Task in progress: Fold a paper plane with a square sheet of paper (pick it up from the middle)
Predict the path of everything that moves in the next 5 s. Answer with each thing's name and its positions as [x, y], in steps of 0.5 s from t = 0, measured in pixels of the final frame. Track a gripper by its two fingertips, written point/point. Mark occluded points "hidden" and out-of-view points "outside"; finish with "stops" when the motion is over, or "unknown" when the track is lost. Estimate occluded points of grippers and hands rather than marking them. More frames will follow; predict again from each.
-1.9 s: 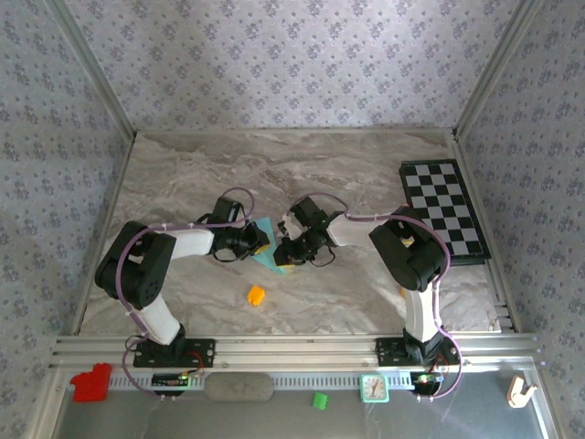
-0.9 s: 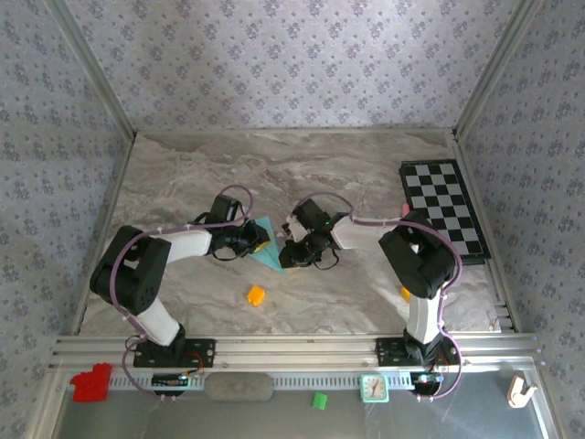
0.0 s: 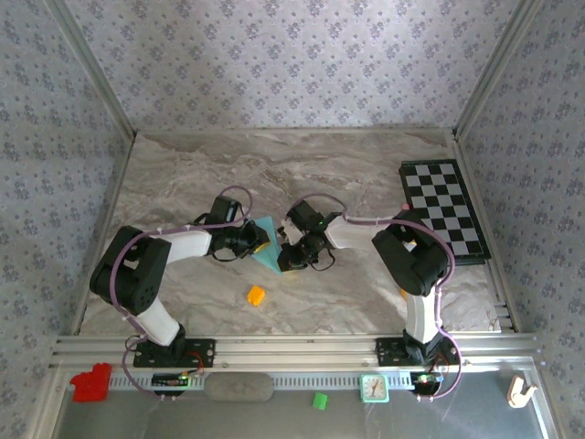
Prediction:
robot's right gripper: [281, 270]/[283, 270] [281, 270]/[282, 270] [282, 270]/[282, 270] [282, 270]/[282, 270] [281, 267]/[286, 267] [274, 256]/[276, 256] [271, 261]/[273, 261] [276, 263]/[278, 263] [278, 263]/[280, 263] [284, 267]/[286, 266] [285, 267]/[286, 267]

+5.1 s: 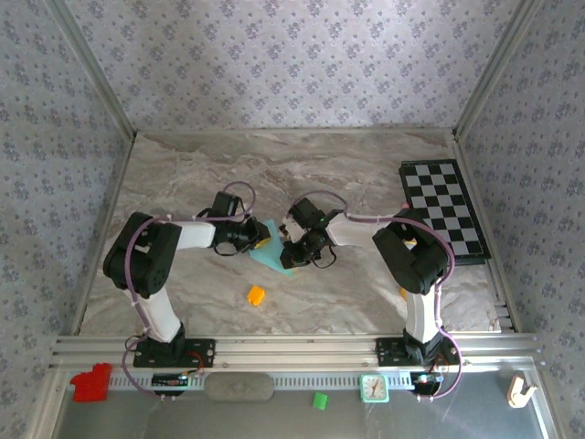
robot's left gripper: [268, 240]/[271, 237] [268, 240]/[270, 238] [268, 240]/[270, 238] [268, 240]/[270, 239] [267, 241]/[269, 239] [267, 241]/[269, 239] [267, 241]/[269, 239] [268, 241]/[270, 239] [268, 240]/[271, 238] [265, 234]/[268, 232] [259, 232]/[262, 230]
robot's right gripper: [285, 267]/[286, 267] [281, 258]/[283, 258] [276, 254]/[276, 254] [281, 260]/[281, 260] [287, 267]/[287, 267] [290, 271]/[290, 271] [298, 281]/[298, 281] [283, 259]/[283, 259] stops

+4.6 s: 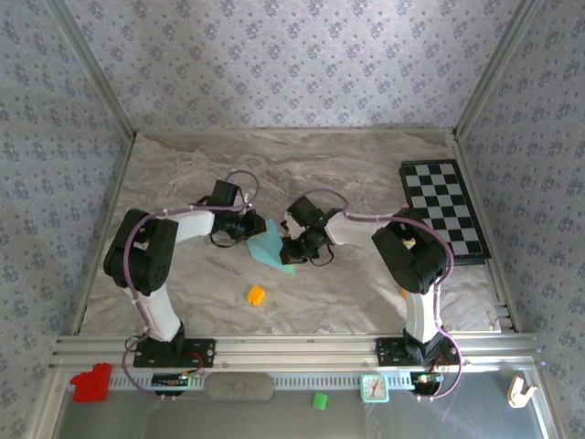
robot's left gripper: [263, 232]/[266, 230] [257, 230]/[260, 229] [240, 216]/[243, 215] [268, 231]/[270, 230] [276, 246]/[277, 246] [257, 227]/[258, 226] [240, 212]/[242, 210] [265, 233]/[267, 232] stops
robot's right gripper: [285, 263]/[285, 263] [285, 263]/[285, 263] [284, 262]/[284, 262] [285, 262]/[285, 262] [285, 262]/[285, 262] [286, 261]/[286, 261] [286, 261]/[286, 261] [287, 262]/[287, 262] [275, 245]/[275, 245] [281, 254]/[281, 254] [301, 274]/[301, 274]

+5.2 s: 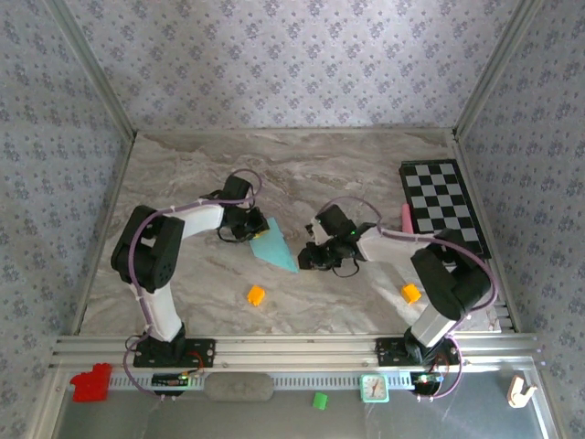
light blue folded paper: [271, 242] [270, 242] [270, 242] [271, 228] [271, 213] [261, 189] [259, 186] [255, 185] [248, 189] [238, 210] [254, 217]
robot's left gripper: [263, 232]/[267, 230] [226, 218]/[239, 202] [214, 236]/[233, 214] [217, 236]/[235, 214] [239, 218]/[252, 201] [262, 206]/[269, 197] [266, 198]/[268, 193] [265, 198]/[266, 198] [254, 200]/[256, 199] [248, 218]/[250, 219] [253, 225]/[256, 227]
robot's right gripper: [300, 266]/[304, 266] [282, 228]/[291, 229] [273, 233]/[280, 234] [274, 236]/[275, 236] [276, 206]/[276, 206] [270, 183]/[270, 183] [270, 179]/[270, 179] [277, 181]/[279, 186] [317, 186]/[332, 189] [331, 196]/[358, 198] [346, 197]/[370, 204]

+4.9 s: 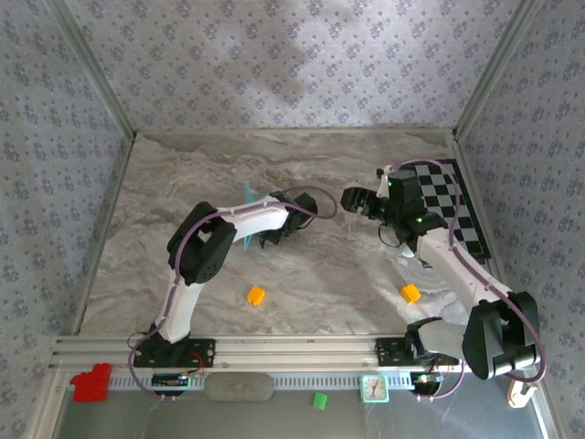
light blue folded paper: [252, 216] [261, 220] [265, 224] [269, 228] [273, 227] [287, 229] [301, 239] stops
robot's left gripper: [252, 225]/[254, 226] [258, 229]/[263, 232] [269, 233]/[278, 238] [285, 243]/[298, 245] [256, 232]/[272, 228] [268, 235]/[283, 229] [290, 249]/[300, 241] [290, 249]/[299, 242] [288, 252]/[297, 245] [287, 251]/[294, 242] [287, 250]/[294, 241]
robot's right gripper: [345, 196]/[370, 202] [346, 198]/[369, 206] [352, 196]/[373, 207] [357, 195]/[376, 208] [348, 198]/[367, 210] [333, 208]/[351, 220] [318, 242]/[331, 253] [314, 244]/[326, 256] [308, 244]/[320, 256] [306, 246]/[317, 257] [302, 244]/[309, 252]

